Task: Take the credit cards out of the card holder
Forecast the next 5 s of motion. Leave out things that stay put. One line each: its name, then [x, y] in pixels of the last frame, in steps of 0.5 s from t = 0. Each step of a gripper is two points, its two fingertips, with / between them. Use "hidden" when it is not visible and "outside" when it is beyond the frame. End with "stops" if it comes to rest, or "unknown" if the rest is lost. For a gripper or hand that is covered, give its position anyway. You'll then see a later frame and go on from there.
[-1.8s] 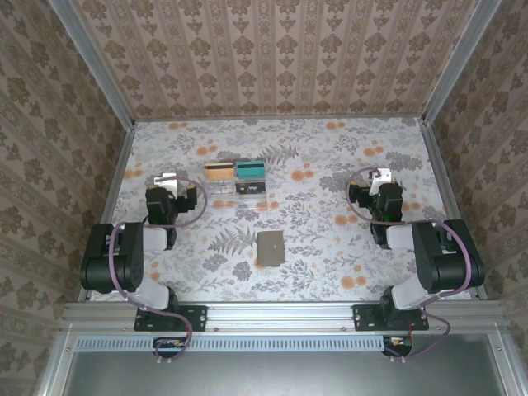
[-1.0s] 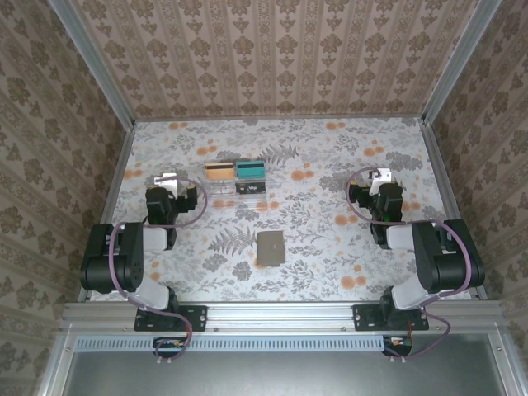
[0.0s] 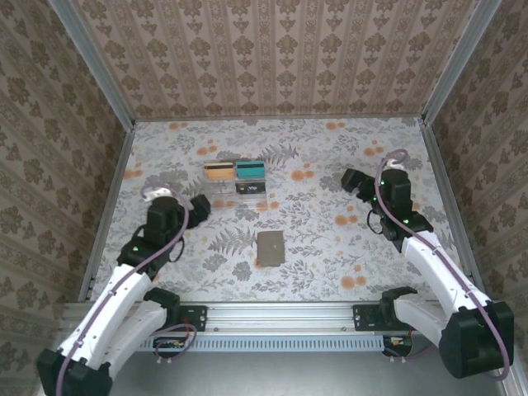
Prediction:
robot's left gripper: [173, 211]/[200, 199] [206, 241]/[235, 236] [198, 245]/[226, 238] [197, 246]/[224, 239] [203, 248]/[228, 242] [225, 247]/[235, 245] [222, 248]/[233, 244] [223, 249]/[235, 246] [238, 248]/[243, 247] [228, 241]/[244, 237] [228, 246]/[243, 243]
robot's right gripper: [349, 173]/[375, 183] [290, 228]/[309, 223] [271, 247]/[282, 242] [269, 250]/[281, 245] [274, 246]/[275, 246] [268, 246]/[276, 242] [267, 246]/[280, 240] [270, 241]/[271, 241] [265, 241]/[265, 241] [256, 234]/[257, 234] [288, 234]/[288, 234]

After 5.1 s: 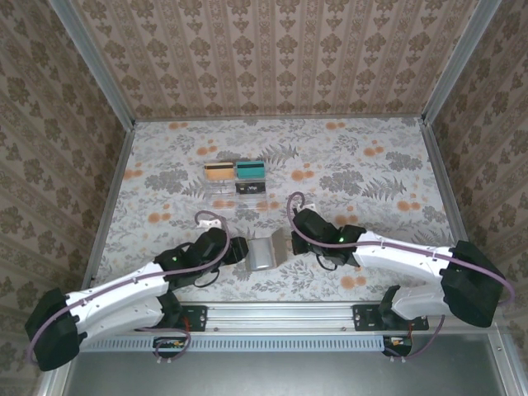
grey card holder: [264, 251] [268, 251] [270, 251] [270, 252] [269, 252] [269, 251] [269, 251] [269, 251] [271, 251] [275, 251] [276, 251]
robot's left gripper: [229, 246]/[243, 243] [251, 245]/[260, 244] [263, 245]/[271, 244] [253, 245]/[262, 244] [244, 253]/[254, 252] [247, 253]/[257, 251] [255, 250]/[269, 248] [267, 249]/[280, 248] [259, 245]/[271, 244] [232, 251]/[245, 249] [238, 247]/[252, 247]
robot's right gripper: [297, 234]/[297, 234] [308, 243]/[315, 241] [298, 238]/[315, 235] [302, 245]/[303, 244] [300, 247]/[301, 247] [299, 248]/[300, 248] [299, 248]/[300, 248] [296, 247]/[297, 247] [297, 245]/[300, 245] [287, 243]/[296, 241] [274, 251]/[284, 248]

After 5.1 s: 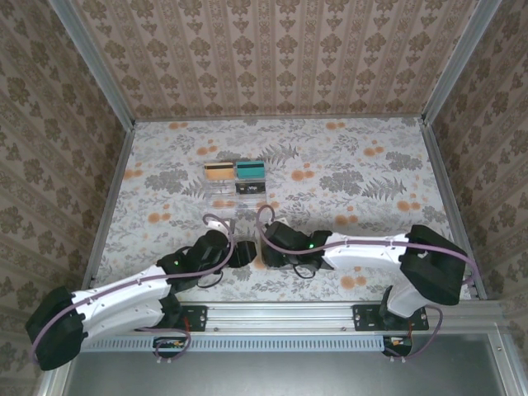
robot's left gripper: [239, 247]/[254, 246] [239, 247]/[253, 246] [239, 252]/[246, 251] [241, 254]/[242, 254] [245, 255]/[245, 255] [245, 253]/[245, 253] [240, 251]/[244, 251] [232, 251]/[242, 250] [240, 254]/[248, 253] [246, 253]/[255, 252] [256, 249]/[265, 249]
robot's right gripper: [268, 253]/[278, 250] [263, 258]/[274, 253] [272, 251]/[284, 247] [281, 254]/[292, 252] [266, 252]/[275, 251] [268, 250]/[280, 249] [292, 254]/[302, 252] [294, 254]/[298, 254] stops

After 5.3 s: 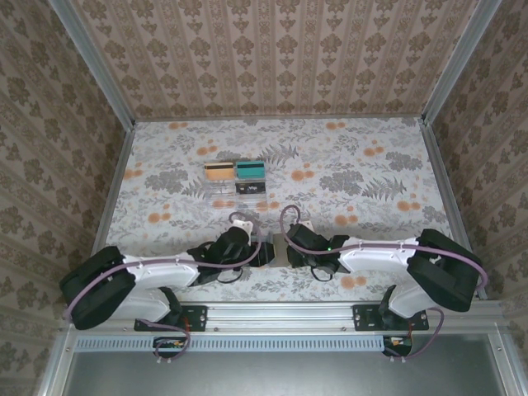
robot's left gripper: [264, 249]/[273, 249] [273, 247]/[282, 248] [248, 240]/[258, 240] [238, 249]/[246, 249] [238, 252]/[246, 251] [237, 250]/[245, 250] [236, 252]/[242, 252] [238, 254]/[241, 253] [238, 253]/[242, 253] [236, 247]/[239, 247] [242, 249]/[244, 248]
robot's right gripper: [292, 253]/[296, 252] [296, 248]/[303, 248] [292, 249]/[301, 247] [279, 252]/[284, 251] [273, 254]/[276, 253] [274, 252]/[280, 250] [264, 251]/[269, 250] [262, 251]/[266, 251] stops

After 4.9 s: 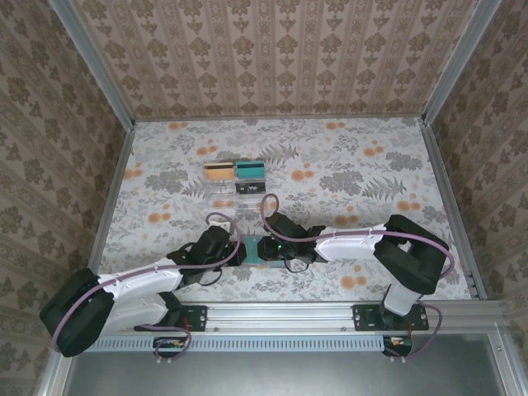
teal credit card: [254, 250] [255, 250] [257, 249] [257, 249] [259, 249] [262, 250] [267, 249] [280, 247] [281, 232] [280, 225] [280, 223]
robot's left gripper: [242, 249]/[244, 249] [242, 251]/[244, 251] [244, 251]/[246, 251] [244, 251]/[246, 251] [241, 253]/[243, 252] [240, 254]/[241, 253] [241, 253]/[242, 253] [236, 254]/[240, 254] [241, 234]/[253, 232] [258, 223]/[265, 222] [267, 219]/[271, 218]
robot's right gripper: [260, 251]/[265, 251] [260, 251]/[265, 251] [263, 250]/[267, 251] [263, 251]/[266, 251] [269, 250]/[269, 250] [268, 250]/[273, 250] [269, 250]/[270, 250] [287, 246]/[287, 246] [290, 230]/[290, 230] [291, 226]/[291, 226] [289, 224]/[289, 224]

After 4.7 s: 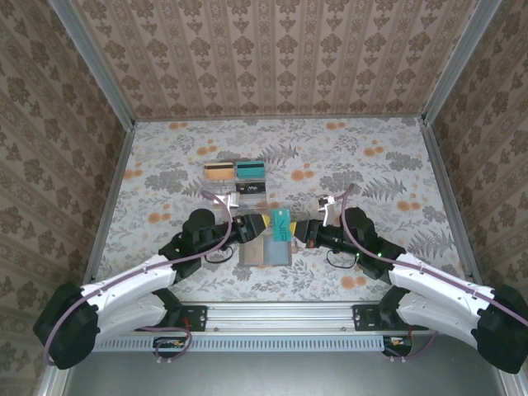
teal credit card: [280, 225] [280, 221] [281, 221] hidden hidden hidden hidden [251, 171] hidden hidden [251, 167]
robot's left gripper: [263, 219]/[268, 219] [268, 221]/[272, 220] [273, 222]/[274, 222] [270, 220]/[270, 220] [246, 195]/[246, 195] [247, 190]/[247, 190] [247, 178]/[247, 178] [248, 171]/[248, 171] [250, 169]/[250, 171] [248, 160]/[249, 167] [240, 142]/[248, 160]
robot's right gripper: [290, 226]/[291, 226] [290, 222]/[290, 222] [291, 222]/[291, 222] [291, 224]/[305, 225] [302, 231]/[321, 228] [309, 234]/[327, 227] [309, 235]/[327, 229] [305, 236]/[325, 230] stops

